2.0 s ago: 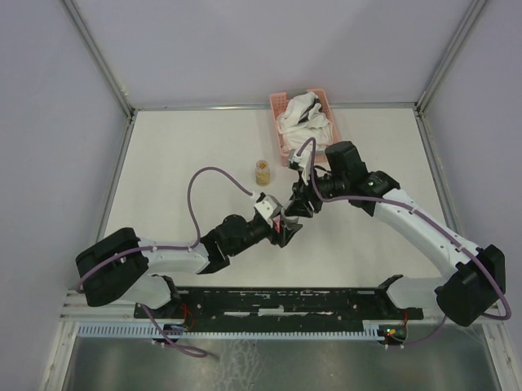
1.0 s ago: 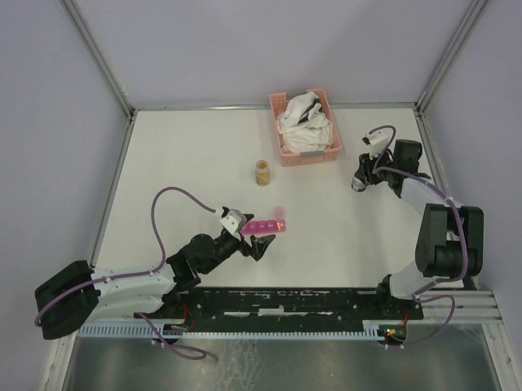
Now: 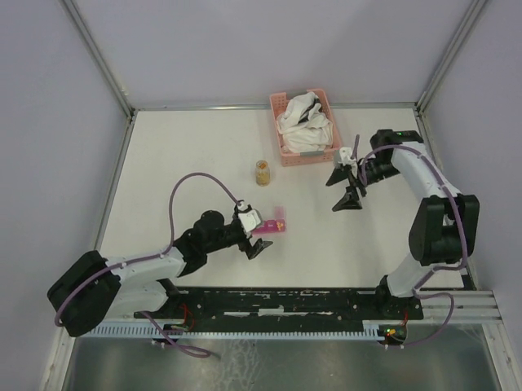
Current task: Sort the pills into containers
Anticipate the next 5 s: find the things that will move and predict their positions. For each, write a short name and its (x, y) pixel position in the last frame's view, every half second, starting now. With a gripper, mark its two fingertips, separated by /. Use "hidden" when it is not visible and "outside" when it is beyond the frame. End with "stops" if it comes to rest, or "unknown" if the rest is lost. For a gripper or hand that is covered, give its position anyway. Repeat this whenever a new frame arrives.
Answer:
pink pill organizer: (263, 226) (263, 226) (263, 226) (263, 226) (263, 226) (263, 226) (263, 227) (270, 230) (279, 234) (285, 236) (286, 236)
robot's left gripper: (260, 217)/(272, 242) (261, 216)/(268, 242) (263, 212)/(270, 236) (260, 215)/(267, 240) (258, 213)/(267, 238) (256, 216)/(265, 240) (256, 217)/(266, 241) (262, 221)/(270, 246) (275, 220)/(282, 246) (276, 224)/(282, 245) (280, 226)/(284, 245)
robot's right gripper: (333, 208)/(327, 185) (312, 220)/(305, 200) (304, 218)/(297, 199) (291, 215)/(290, 198) (285, 217)/(287, 206) (280, 214)/(282, 207) (280, 213)/(281, 212) (286, 215)/(286, 215) (300, 220)/(300, 219) stops

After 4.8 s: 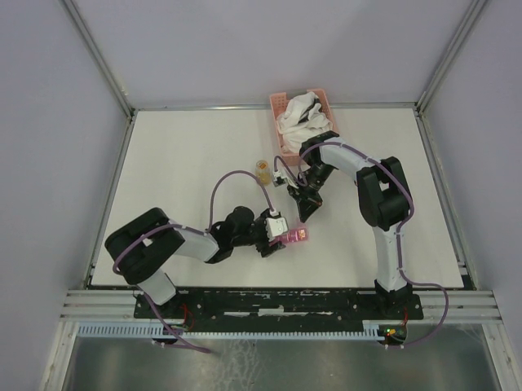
robot's right gripper: (302, 221)/(302, 221) (302, 220)/(301, 220) (301, 220)/(301, 218) (305, 229)/(303, 227) (305, 216)/(305, 216) (306, 211)/(306, 211) (307, 225)/(307, 225) (308, 229)/(308, 229) (308, 231)/(308, 231) (310, 231)/(310, 231) (311, 235)/(311, 235)

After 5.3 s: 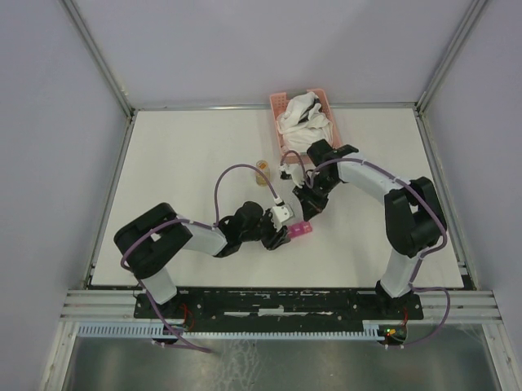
robot's left gripper: (285, 230)/(290, 240) (284, 217)/(294, 234) (251, 180)/(274, 198) (219, 161)/(245, 173) (214, 166)/(240, 179) (211, 168)/(237, 180) (212, 171)/(238, 183) stops
robot's right gripper: (306, 219)/(306, 219) (322, 203)/(322, 203) (338, 183)/(355, 161) (349, 146)/(377, 132) (350, 142)/(379, 131) (350, 141)/(378, 130) (345, 146)/(372, 135) stops

